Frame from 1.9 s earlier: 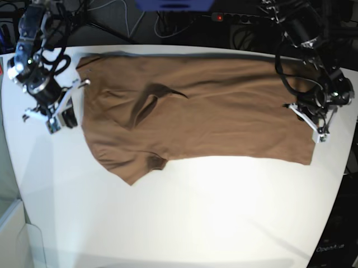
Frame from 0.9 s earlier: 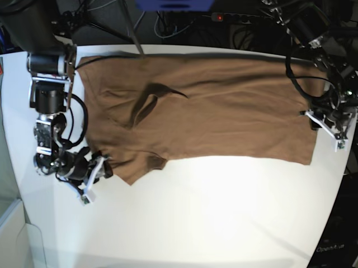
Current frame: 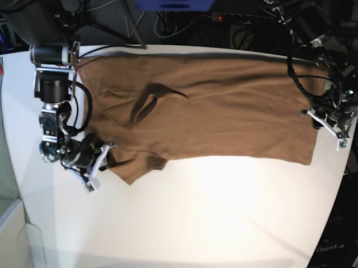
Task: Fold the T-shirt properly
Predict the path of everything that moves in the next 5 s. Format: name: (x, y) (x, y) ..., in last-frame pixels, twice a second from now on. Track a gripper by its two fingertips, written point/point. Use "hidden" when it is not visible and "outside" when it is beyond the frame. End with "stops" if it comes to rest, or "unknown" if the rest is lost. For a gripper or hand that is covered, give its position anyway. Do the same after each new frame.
robot's left gripper: (328, 125)/(316, 125) (341, 124)/(329, 125) (341, 124)/(329, 125) (341, 124)/(330, 125) (347, 128)/(323, 130) (330, 147)/(308, 152) (311, 161)/(291, 167) (310, 166)/(291, 173) (312, 164)/(295, 171) (302, 164)/(300, 164) (302, 164)/(301, 165)
robot's right gripper: (116, 168)/(108, 171) (108, 169)/(107, 169) (108, 169)/(106, 169) (108, 169)/(106, 169) (108, 169)/(106, 169) (108, 169)/(106, 169) (103, 166)/(102, 166) (103, 166)/(102, 166) (103, 166)/(102, 166) (103, 166)/(102, 166) (97, 169)/(96, 169)

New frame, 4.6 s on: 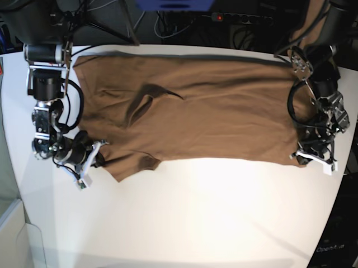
brown T-shirt: (190, 111) (188, 111) (190, 110) (190, 103) (191, 97) (191, 90) stops
robot's left gripper: (301, 164)/(300, 164) (303, 161)/(301, 161) (308, 156)/(307, 156) (309, 139)/(308, 140) (310, 126)/(308, 126) (324, 113)/(322, 114) stops
robot's right gripper: (103, 166)/(102, 166) (96, 170)/(95, 171) (94, 157)/(93, 158) (89, 138)/(88, 139) (86, 120)/(85, 121) (86, 97)/(84, 98) (92, 96)/(85, 100) (89, 130)/(79, 136) (103, 128)/(93, 133) (110, 118)/(100, 123) (112, 115)/(103, 119)

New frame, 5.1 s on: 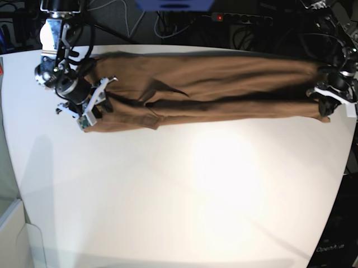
brown T-shirt: (192, 90) (192, 90) (192, 90) (194, 90) (194, 90) (194, 90) (194, 90) (194, 90) (195, 90) (199, 87) (200, 84)
robot's left gripper: (324, 116)/(322, 116) (324, 116)/(322, 116) (324, 116)/(322, 116) (325, 121)/(324, 121) (325, 119)/(323, 120) (325, 120)/(323, 120) (325, 120)/(323, 120) (325, 120)/(323, 120) (328, 123)/(326, 123) (329, 118)/(327, 119) (332, 113)/(330, 114)
robot's right gripper: (112, 114)/(103, 119) (123, 113)/(121, 114) (123, 113)/(121, 115) (128, 91)/(126, 92) (122, 107)/(108, 118) (119, 117)/(104, 127) (121, 113)/(106, 122) (113, 117)/(113, 118) (114, 111)/(113, 112) (114, 87)/(113, 88) (105, 70)/(104, 70)

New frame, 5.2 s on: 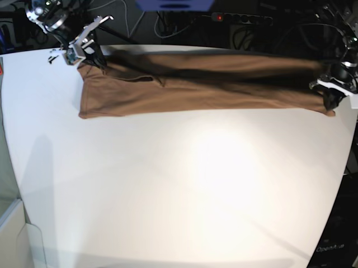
brown T-shirt: (199, 83) (198, 84) (200, 84) (199, 84) (197, 83) (196, 83) (196, 83) (191, 86) (183, 90) (176, 95) (177, 95)
robot's left gripper: (329, 110)/(328, 110) (327, 106)/(325, 107) (320, 123)/(318, 123) (321, 120)/(319, 120) (329, 103)/(316, 103) (320, 87)/(309, 89) (320, 90)/(308, 93) (320, 89)/(309, 91) (322, 98)/(311, 100) (308, 106)/(296, 107) (307, 90)/(295, 91)
robot's right gripper: (105, 69)/(104, 70) (108, 69)/(107, 70) (107, 68)/(106, 68) (111, 65)/(106, 67) (114, 72)/(102, 78) (96, 80)/(84, 86) (102, 82)/(92, 86) (101, 90)/(100, 90) (85, 97)/(84, 97) (71, 105)/(70, 105) (71, 107)/(70, 107)

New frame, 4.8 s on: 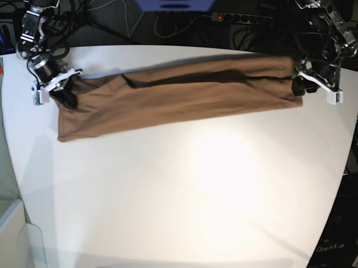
brown T-shirt: (177, 95) (177, 95) (176, 95) (170, 106) (163, 116) (157, 125) (155, 125) (153, 125) (152, 124) stops
robot's left gripper: (307, 92)/(295, 93) (292, 95)/(280, 95) (285, 97)/(283, 97) (277, 149)/(274, 149) (244, 158)/(241, 158) (217, 149)/(215, 150) (209, 144)/(207, 144) (198, 147)/(195, 147) (180, 152)/(177, 152) (178, 147)/(175, 147) (170, 147)/(147, 145)
robot's right gripper: (71, 107)/(70, 107) (72, 107)/(71, 107) (73, 107)/(72, 108) (81, 117)/(80, 117) (84, 121)/(84, 121) stops

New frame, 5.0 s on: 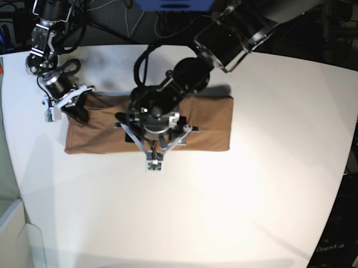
brown T-shirt: (149, 124) (149, 124) (149, 124) (148, 123) (146, 121) (143, 120) (143, 119) (144, 119) (146, 120) (153, 121) (165, 122)
robot's left gripper: (170, 147)/(147, 145) (204, 145)/(202, 145) (237, 122)/(235, 123) (244, 127)/(243, 127) (244, 127)/(243, 127) (245, 126)/(243, 127) (244, 126)/(243, 126) (243, 126)/(242, 126) (235, 125)/(234, 125) stops
robot's right gripper: (84, 120)/(84, 120) (84, 120)/(84, 120) (84, 120)/(83, 120) (80, 113)/(80, 113) (79, 118)/(72, 120) (64, 113)/(46, 115) (77, 111)/(60, 112) (82, 109)/(65, 110) (81, 114)/(78, 115) (97, 123)/(93, 125) (140, 118)/(136, 122)

